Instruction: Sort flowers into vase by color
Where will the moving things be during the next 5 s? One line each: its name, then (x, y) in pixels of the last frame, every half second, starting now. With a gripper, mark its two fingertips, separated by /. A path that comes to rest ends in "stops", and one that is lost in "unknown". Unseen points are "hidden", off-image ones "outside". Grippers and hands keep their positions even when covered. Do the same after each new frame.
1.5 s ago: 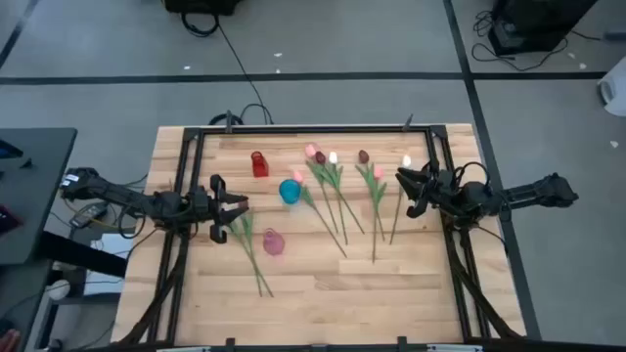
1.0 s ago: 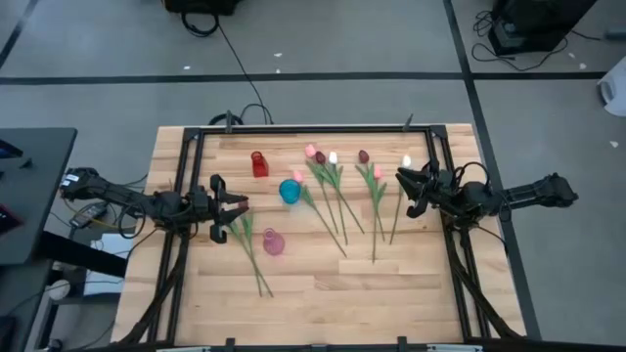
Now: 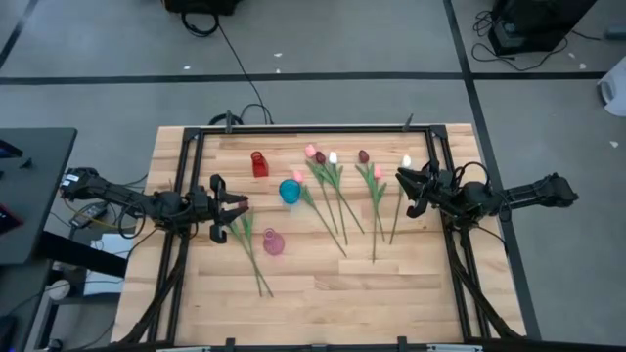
pink tulip: (376, 208) (376, 208) (376, 208) (376, 208) (376, 208) (376, 208) (370, 201) (361, 190) (342, 175) (311, 154) (289, 148)
robot's left gripper: (248, 199)/(248, 208) (245, 196)/(245, 204) (226, 199)/(222, 209) (240, 174)/(242, 182) (241, 174)/(244, 182) (249, 180)/(252, 188) (248, 178)/(251, 187) (249, 183)/(251, 193) (244, 195)/(245, 205) (236, 184)/(239, 194) (236, 184)/(239, 193)
robot's right gripper: (395, 174)/(397, 169) (403, 168)/(405, 162) (391, 176)/(392, 171) (378, 200)/(382, 196) (376, 215)/(385, 210) (371, 214)/(380, 209) (375, 214)/(379, 212) (376, 208)/(377, 207) (330, 188)/(330, 188) (301, 164)/(301, 164) (287, 157)/(287, 156)

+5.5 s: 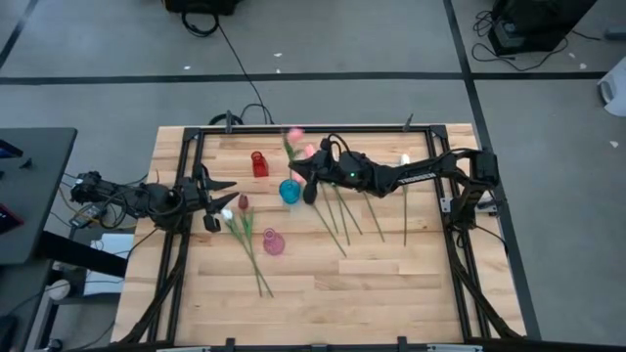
pink tulip: (291, 156) (299, 165) stops
white tulip: (405, 197) (405, 197) (405, 197) (405, 197) (405, 197) (405, 197) (405, 197) (396, 202) (350, 211) (299, 207) (288, 210)
robot's right gripper: (289, 166)/(290, 163) (292, 180)/(297, 167) (312, 179)/(319, 164) (350, 195)/(359, 184) (393, 197)/(403, 193) (402, 196)/(410, 193) (403, 198)/(409, 196) (394, 192)/(394, 192) (351, 227)/(351, 227) (292, 209)/(292, 209) (267, 208)/(267, 208)

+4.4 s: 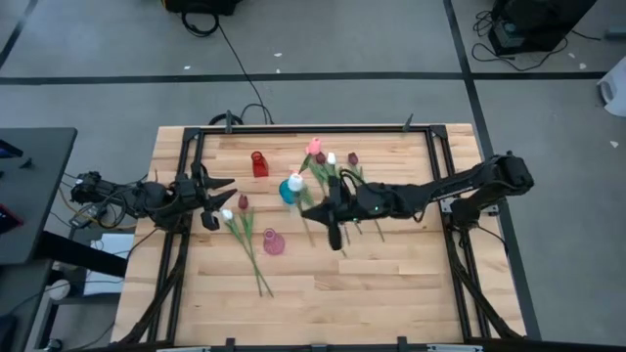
white tulip: (301, 206) (290, 209) (279, 212) stops
dark red tulip: (365, 193) (365, 193) (365, 193) (365, 193) (365, 193) (365, 193) (364, 194) (364, 194) (331, 159) (277, 125) (253, 111)
robot's right gripper: (300, 213)/(300, 213) (268, 209)/(268, 209) (263, 212)/(263, 212) (273, 230)/(274, 222) (331, 216)/(335, 206) (358, 195)/(364, 189) (364, 194)/(368, 191) (364, 197)/(366, 196) (335, 167)/(335, 167) (277, 130)/(277, 130) (254, 118)/(254, 118)

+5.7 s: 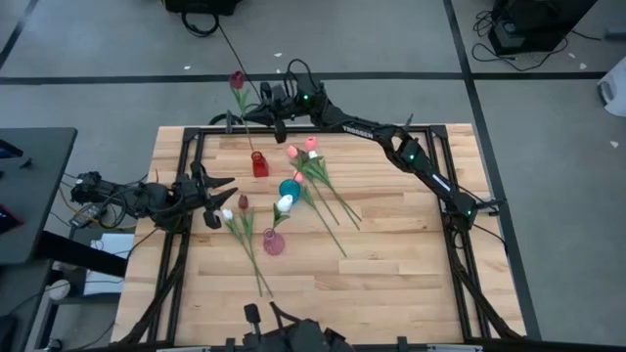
dark red tulip: (243, 109) (243, 114) (248, 124) (264, 126) stops
white tulip: (332, 189) (332, 189) (332, 189) (332, 189) (332, 189) (332, 189) (332, 189) (332, 189) (332, 189) (335, 184) (339, 179)
robot's right gripper: (244, 114)/(244, 114) (246, 123)/(246, 122) (251, 138)/(250, 135) (273, 143)/(273, 136) (296, 141)/(297, 135) (308, 132)/(309, 127) (329, 148)/(331, 143) (330, 183)/(333, 177) (326, 189)/(331, 182) (332, 187)/(334, 184) (338, 177)/(338, 176)

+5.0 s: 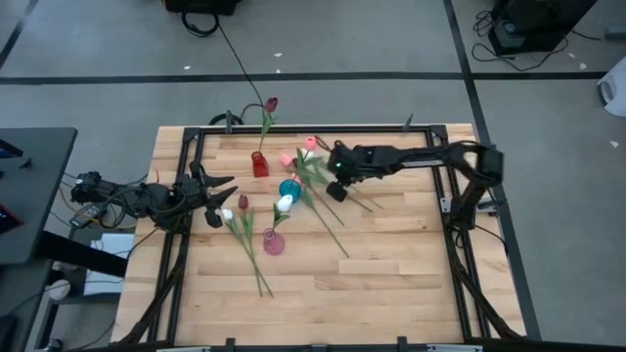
white tulip: (339, 179) (351, 185) (318, 200) (287, 228) (274, 234) (261, 236) (251, 228) stops
robot's right gripper: (338, 177)/(338, 176) (363, 185)/(363, 185) (316, 208)/(316, 208) (288, 229)/(288, 229) (272, 237)/(272, 237) (260, 237)/(260, 236) (256, 228)/(256, 228) (262, 227)/(264, 222) (297, 244)/(297, 230) (332, 212)/(335, 205) (330, 184)/(333, 178)

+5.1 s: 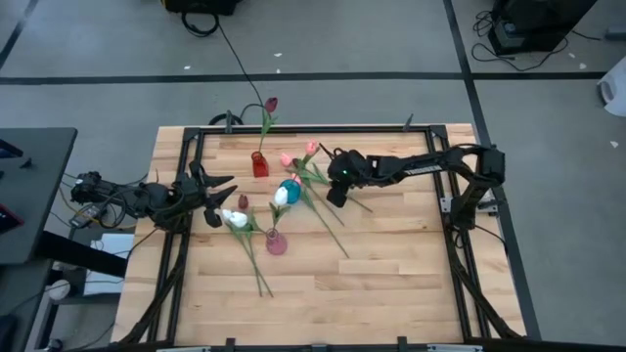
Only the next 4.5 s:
dark red tulip: (330, 185) (330, 185) (336, 171) (345, 150) (331, 150) (312, 156) (299, 149) (283, 143) (278, 131) (261, 125)
robot's left gripper: (234, 177)/(237, 186) (233, 177)/(237, 186) (234, 178)/(237, 186) (234, 178)/(237, 187) (234, 178)/(237, 187) (230, 171)/(234, 179) (223, 147)/(229, 155) (240, 148)/(246, 157) (252, 136)/(257, 147) (273, 143)/(275, 155)
robot's right gripper: (330, 183)/(333, 176) (329, 189)/(331, 183) (342, 176)/(342, 176) (346, 154)/(346, 154) (335, 158)/(336, 158) (319, 167)/(319, 166) (309, 152)/(309, 152) (294, 155)/(294, 154) (290, 140)/(290, 139) (270, 134)/(270, 133)

